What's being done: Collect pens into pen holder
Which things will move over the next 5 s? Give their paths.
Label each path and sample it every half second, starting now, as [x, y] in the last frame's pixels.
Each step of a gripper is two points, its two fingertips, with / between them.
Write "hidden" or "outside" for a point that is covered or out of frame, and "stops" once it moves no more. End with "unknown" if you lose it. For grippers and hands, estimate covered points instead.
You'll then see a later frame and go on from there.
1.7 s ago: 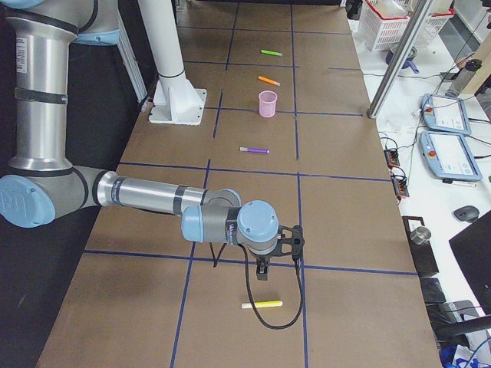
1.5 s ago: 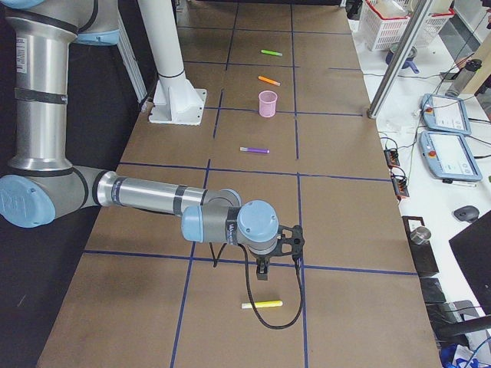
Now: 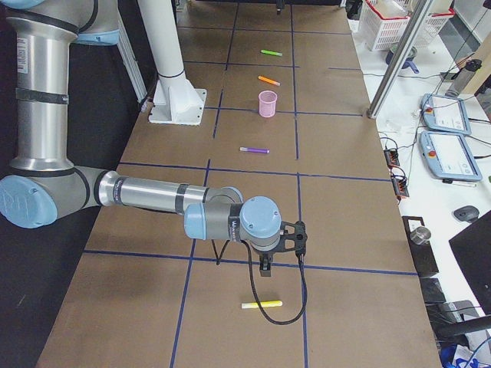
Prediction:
green pen: [272, 53] [272, 53] [272, 53] [272, 53] [272, 53] [272, 53] [272, 53] [272, 52] [274, 51] [277, 49] [285, 46]
robot's left gripper: [280, 12]/[276, 18] [277, 32]/[273, 38] [277, 46]/[274, 53] [278, 48]/[275, 55] [278, 50]/[276, 56] [278, 51]/[276, 57] [277, 52]/[276, 57] [277, 53]/[276, 57] [277, 54]/[276, 56] [283, 50]/[282, 51] [298, 39]/[297, 40]
robot's right gripper: [269, 238]/[268, 267] [271, 236]/[271, 264] [271, 234]/[272, 262] [271, 233]/[272, 260] stops

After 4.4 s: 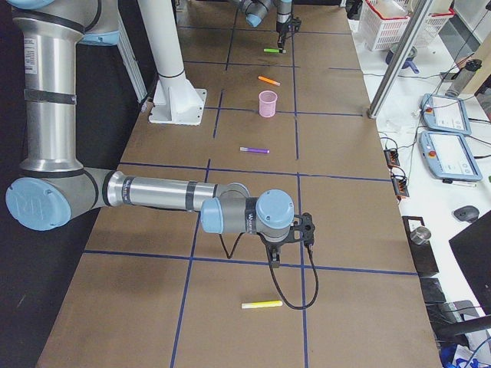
green pen: [275, 51] [285, 45] [285, 49] [285, 54] [278, 68] [275, 77] [275, 83] [275, 87] hidden hidden hidden
robot's left gripper: [280, 52]/[280, 53] [295, 41]/[294, 42] [297, 43]/[296, 44] [287, 52]/[285, 53] [279, 62]/[278, 63] [279, 72]/[277, 73] [279, 78]/[278, 79] [279, 81]/[277, 82] [278, 78]/[272, 82] [289, 63]/[279, 68] [307, 50]/[300, 56]

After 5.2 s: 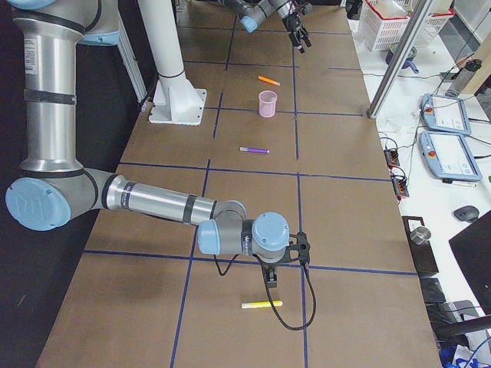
yellow pen: [262, 304] [262, 304] [262, 304] [262, 304] [262, 304] [262, 304] hidden hidden hidden [321, 173] [313, 129]
robot's left gripper: [309, 48]/[303, 54] [306, 49]/[301, 55] [305, 49]/[300, 56] [305, 50]/[300, 56] [305, 50]/[300, 57] [305, 50]/[300, 57] [305, 50]/[299, 57] [305, 50]/[299, 57] [304, 51]/[299, 58] [300, 54]/[296, 61] [296, 55]/[291, 62]
robot's right gripper: [269, 248]/[271, 276] [271, 278]/[275, 307] [269, 286]/[273, 314] [268, 291]/[271, 319] [266, 292]/[269, 319] [267, 293]/[269, 318] [268, 302]/[268, 308] [276, 292]/[276, 297] [302, 251]/[303, 256] [324, 182]/[325, 187] [326, 111]/[327, 115]

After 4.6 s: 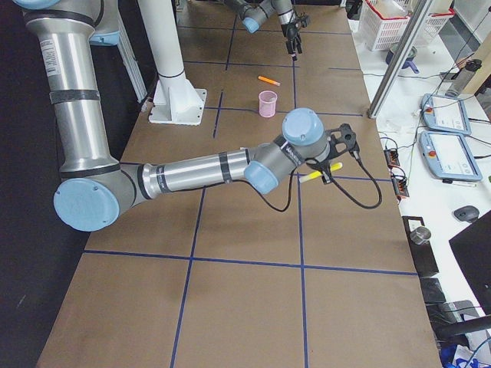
yellow pen: [321, 173] [312, 123] [299, 86] [278, 75] [280, 75] [281, 77] [277, 84] [271, 92] [268, 97] hidden hidden
robot's left gripper: [300, 54]/[295, 61] [295, 55]/[291, 62] [293, 56]/[289, 62] [291, 56]/[287, 62] [290, 56]/[286, 62] [290, 56]/[286, 63] [289, 56]/[285, 63] [289, 56]/[285, 63] [289, 57]/[285, 63] [284, 59]/[281, 65] [280, 65]/[277, 72]
robot's right gripper: [325, 174]/[327, 179] [324, 106]/[325, 110] [302, 82]/[303, 86] [281, 71]/[282, 74] [283, 70]/[284, 73] [283, 74]/[284, 76] [277, 82]/[279, 84] [274, 86]/[275, 88] [271, 76]/[278, 85] [279, 79]/[288, 90] [286, 102]/[292, 115]

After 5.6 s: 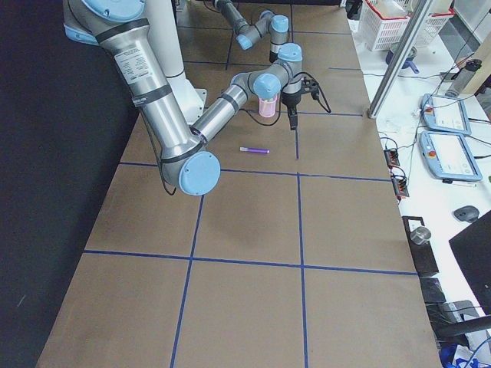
robot's left gripper: [275, 76]/[271, 85] [275, 77]/[271, 86] [274, 78]/[271, 86] [274, 80]/[271, 86] [273, 81]/[271, 86] [274, 82]/[273, 84] [281, 72]/[280, 73] [296, 60]/[295, 61] [293, 57]/[292, 57] [284, 67]/[283, 67] [285, 80]/[283, 80]
robot's right gripper: [290, 114]/[293, 129] [290, 116]/[293, 131] [290, 116]/[293, 131] [290, 115]/[293, 130] [290, 115]/[293, 130] [291, 116]/[294, 130] [289, 117]/[291, 132] [286, 119]/[288, 134] [282, 121]/[284, 137] stops

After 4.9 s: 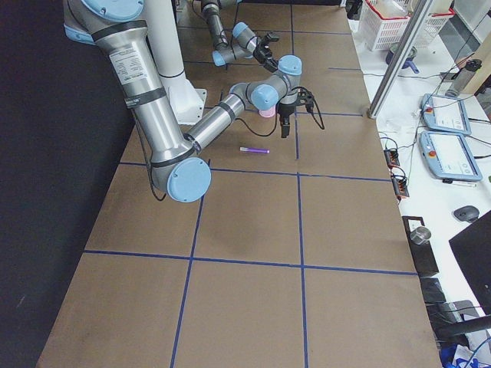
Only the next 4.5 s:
robot's left gripper: [285, 78]/[284, 78] [281, 84]/[279, 84] [279, 86]/[277, 87] [279, 82]/[271, 83] [285, 74]/[276, 75] [297, 60]/[288, 62] [300, 46]/[294, 49] stops
robot's right gripper: [282, 121]/[284, 137] [282, 121]/[284, 137] [282, 121]/[284, 136] [282, 120]/[284, 136] [282, 121]/[283, 137] [276, 127]/[276, 143] [270, 135]/[269, 150] [266, 140]/[265, 155] [265, 144]/[263, 157] [264, 147]/[263, 155]

